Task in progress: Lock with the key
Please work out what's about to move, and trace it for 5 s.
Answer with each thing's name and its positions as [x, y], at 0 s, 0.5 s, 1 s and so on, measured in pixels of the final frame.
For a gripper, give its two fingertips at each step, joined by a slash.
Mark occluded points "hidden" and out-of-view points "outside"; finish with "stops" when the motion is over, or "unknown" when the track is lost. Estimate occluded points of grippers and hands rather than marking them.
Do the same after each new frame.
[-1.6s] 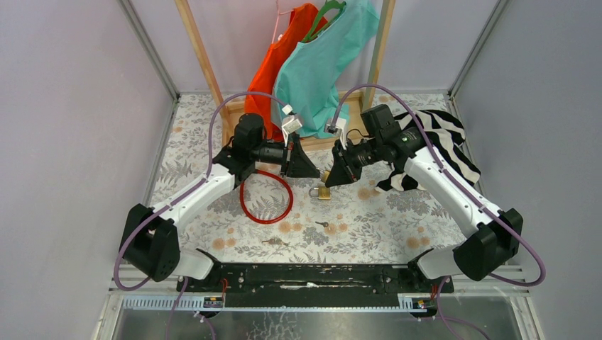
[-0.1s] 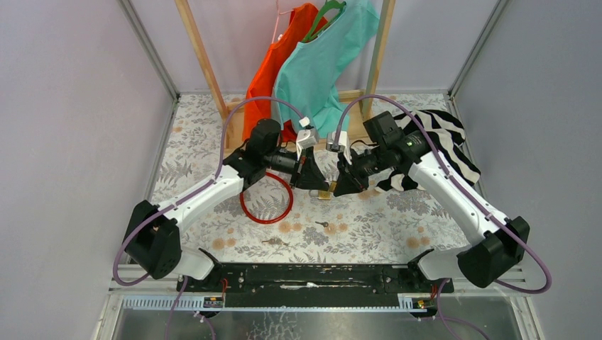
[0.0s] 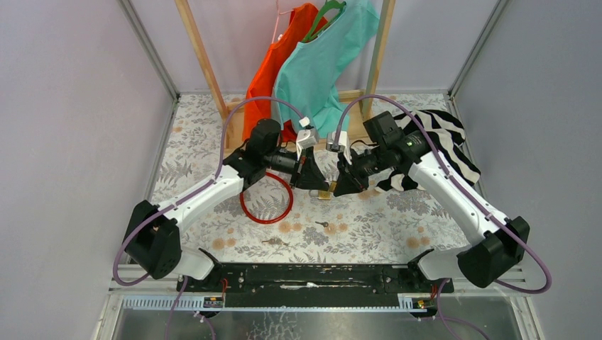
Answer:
small brass padlock: [331, 186] [329, 184] [327, 183] [325, 181] [325, 181] [325, 179] [324, 178] [324, 178] [323, 178] [319, 174] [318, 172]
small silver key: hidden hidden hidden hidden hidden [336, 182] [335, 182] [335, 182] [335, 183] [343, 188] [355, 209]
robot's left gripper: [330, 187]/[330, 188] [321, 179]/[320, 186] [321, 176]/[320, 183] [321, 179]/[321, 182] [322, 181]/[321, 181] [320, 179]/[320, 179] [319, 178]/[319, 178] [319, 177]/[319, 177] [318, 178]/[318, 178] [316, 175]/[316, 175] [313, 171]/[313, 172]
robot's right gripper: [334, 192]/[334, 189] [333, 181]/[333, 178] [328, 187]/[328, 184] [326, 188]/[326, 186] [325, 188]/[324, 185] [330, 193]/[331, 175] [332, 185]/[333, 176] [330, 187]/[330, 181] [330, 184]/[330, 184] [336, 183]/[336, 183] [355, 208]/[355, 208]

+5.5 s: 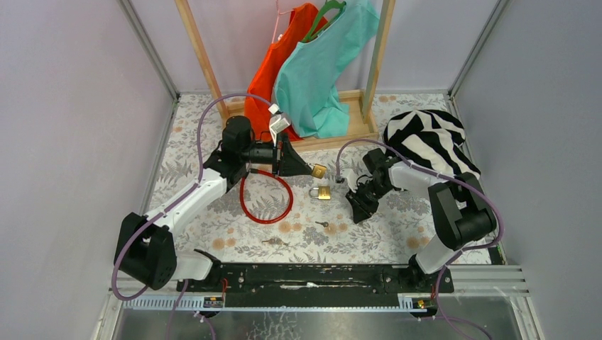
small brass padlock: [317, 170] [317, 171] [316, 172] [318, 173] [329, 179] [340, 184] [352, 195] [355, 199] stops
robot's left gripper: [312, 170]/[312, 170] [312, 170]/[312, 171] [311, 171]/[311, 171] [311, 172]/[311, 172] [311, 172]/[311, 174] [308, 164]/[312, 181] [306, 162]/[310, 178] [305, 161]/[309, 178] [304, 159]/[309, 176] [299, 153]/[306, 170] [266, 132]/[284, 143]
robot's right gripper: [355, 222]/[356, 219] [344, 198]/[348, 180] [328, 183]/[328, 165] [316, 183]/[316, 174] [317, 178]/[317, 178] [345, 189]/[345, 189] [356, 200]/[356, 199] [357, 204]/[357, 203] [359, 199]/[364, 191] [361, 191]/[372, 175] [366, 165]/[382, 147]

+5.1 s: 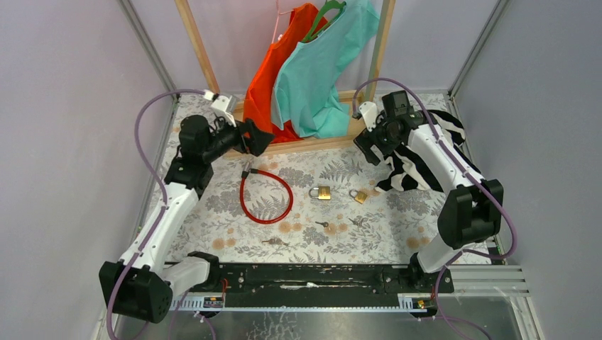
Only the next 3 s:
robot's left gripper: [254, 126]/[275, 134] [207, 112]/[237, 119] [205, 122]/[234, 133] [216, 125]/[244, 131] stops
robot's right gripper: [369, 160]/[386, 142] [391, 135]/[417, 118] [394, 128]/[423, 115] [387, 134]/[417, 122] [381, 143]/[408, 130] [388, 144]/[417, 131] [387, 145]/[414, 132]

